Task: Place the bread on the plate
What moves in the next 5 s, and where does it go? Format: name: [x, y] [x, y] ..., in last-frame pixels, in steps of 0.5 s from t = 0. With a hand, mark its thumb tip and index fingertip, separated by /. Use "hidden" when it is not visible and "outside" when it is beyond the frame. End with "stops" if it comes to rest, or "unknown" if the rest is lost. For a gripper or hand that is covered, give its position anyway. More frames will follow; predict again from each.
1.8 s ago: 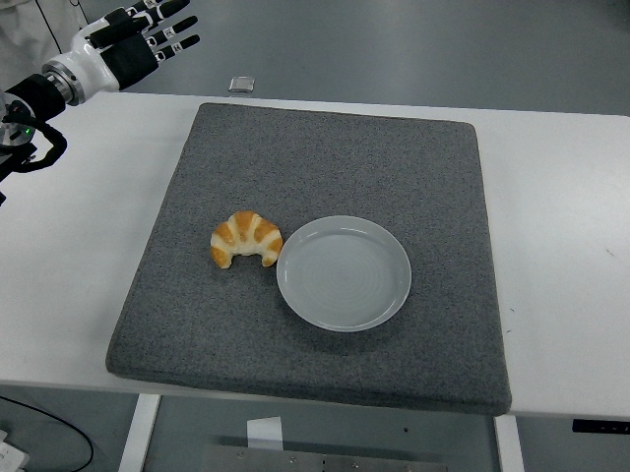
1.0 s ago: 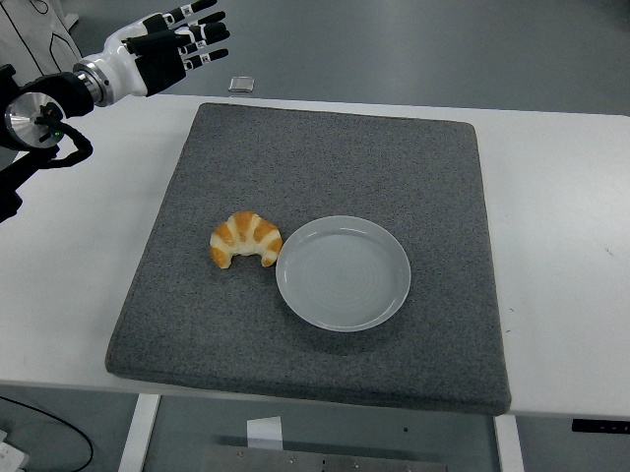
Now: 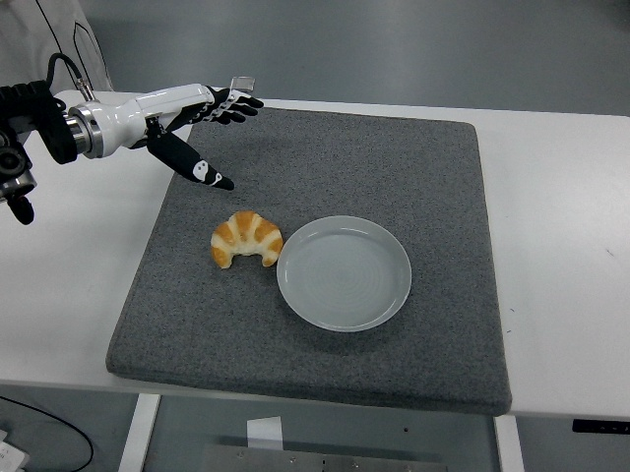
croissant: [246, 238] [246, 238] [246, 238] [246, 238] [246, 238] [246, 238] [246, 238] [242, 229] [235, 204] [240, 149] [258, 96]
black and white robot hand: [233, 187]/[263, 105] [231, 227]/[271, 153] [237, 252]/[280, 185] [245, 262]/[288, 198] [248, 266]/[289, 205] [252, 262]/[285, 222] [251, 258]/[280, 225] [248, 248]/[276, 219] [241, 222]/[269, 195] [246, 169]/[277, 141] [264, 119]/[299, 88]

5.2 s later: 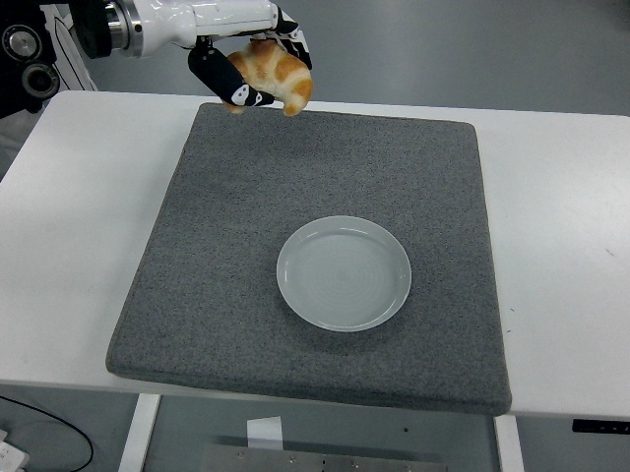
croissant: [268, 76] [344, 90] [354, 128] [351, 188] [350, 238] [344, 257] [337, 258] [334, 261] stops
black and white robot hand: [274, 99]/[311, 68] [348, 115]/[391, 83] [357, 152]/[401, 124] [355, 209]/[397, 187] [353, 255]/[391, 237] [347, 274]/[382, 256] [341, 274]/[374, 256] [338, 278]/[371, 259] [336, 282]/[368, 264] [335, 284]/[377, 254] [329, 269]/[390, 206]

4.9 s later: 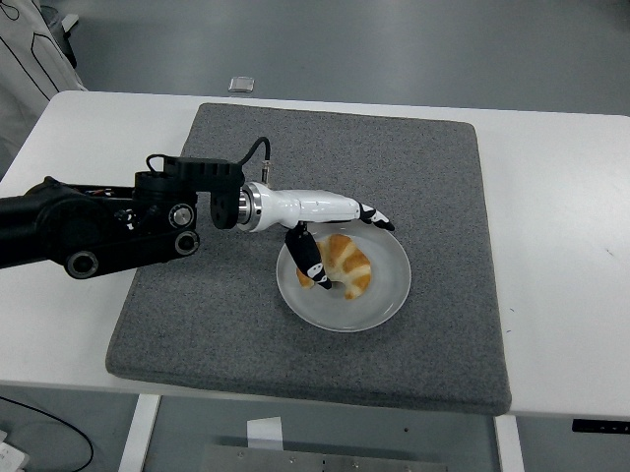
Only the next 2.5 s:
black and white robot hand: [330, 287]/[395, 229] [325, 217]/[378, 140] [288, 109]/[313, 22] [213, 36]/[222, 0] [175, 41]/[183, 7] [157, 52]/[166, 12]

